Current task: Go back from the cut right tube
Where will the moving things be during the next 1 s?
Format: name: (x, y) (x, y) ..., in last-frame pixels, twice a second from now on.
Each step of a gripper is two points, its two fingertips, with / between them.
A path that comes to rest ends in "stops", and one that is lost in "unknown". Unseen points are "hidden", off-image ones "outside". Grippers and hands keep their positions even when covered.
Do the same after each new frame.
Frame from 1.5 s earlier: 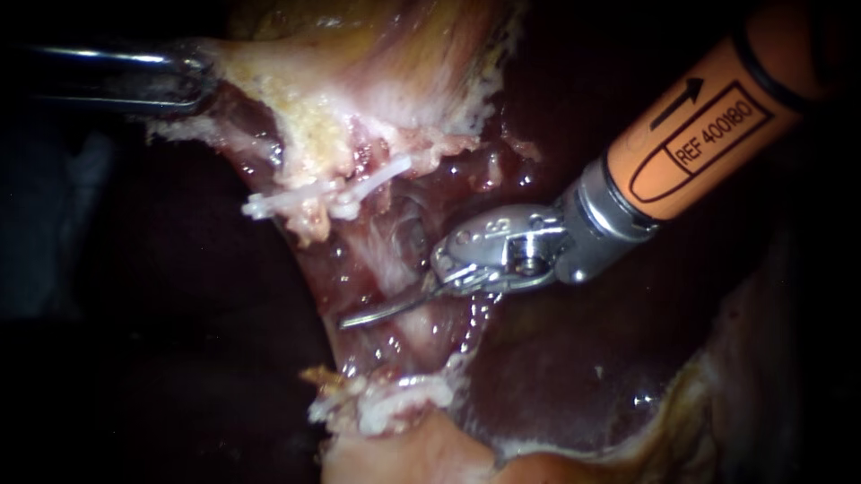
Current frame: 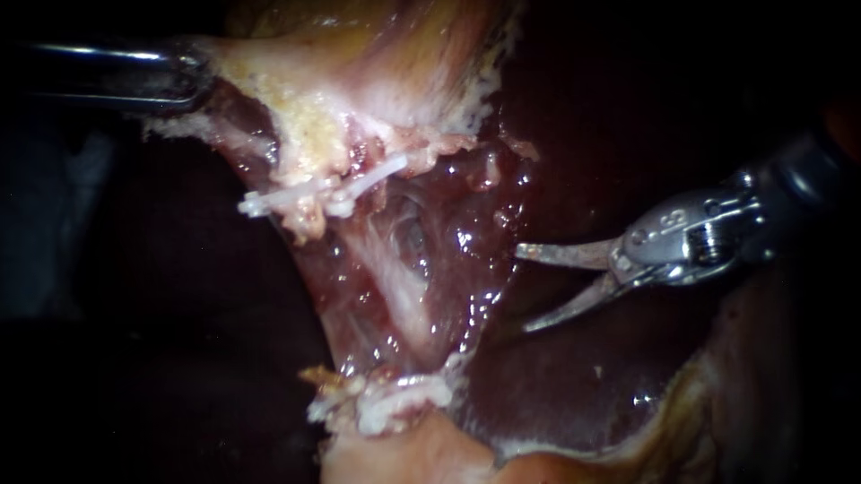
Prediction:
yellowish gallbladder with clipped tubes: (358, 87) (373, 88) (387, 94)
left gripper: (217, 59)/(209, 101) (244, 64)/(236, 105) (281, 81)/(271, 122)
right gripper: (518, 251)/(525, 328) (529, 244)/(536, 321) (534, 241)/(542, 319)

